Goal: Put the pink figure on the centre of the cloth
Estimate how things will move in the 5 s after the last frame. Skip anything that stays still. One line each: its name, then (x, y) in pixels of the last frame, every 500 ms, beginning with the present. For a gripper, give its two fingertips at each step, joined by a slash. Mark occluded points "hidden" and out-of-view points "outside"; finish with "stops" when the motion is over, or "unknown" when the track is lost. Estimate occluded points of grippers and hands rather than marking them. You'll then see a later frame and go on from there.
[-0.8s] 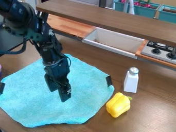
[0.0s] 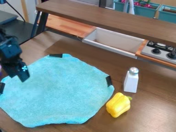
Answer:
pink cupcake toy with blue base: (0, 71) (0, 71) (0, 71) (0, 71) (0, 71) (0, 71) (5, 68) (13, 67) (33, 87) (48, 102) (50, 103)
black robot gripper: (25, 80)/(26, 72) outside outside outside (1, 68)/(2, 61) (1, 71)/(3, 64) (6, 69)/(8, 63) (15, 69)/(16, 62) (33, 89)/(35, 82) (49, 104)/(50, 97) (51, 106)/(53, 98)

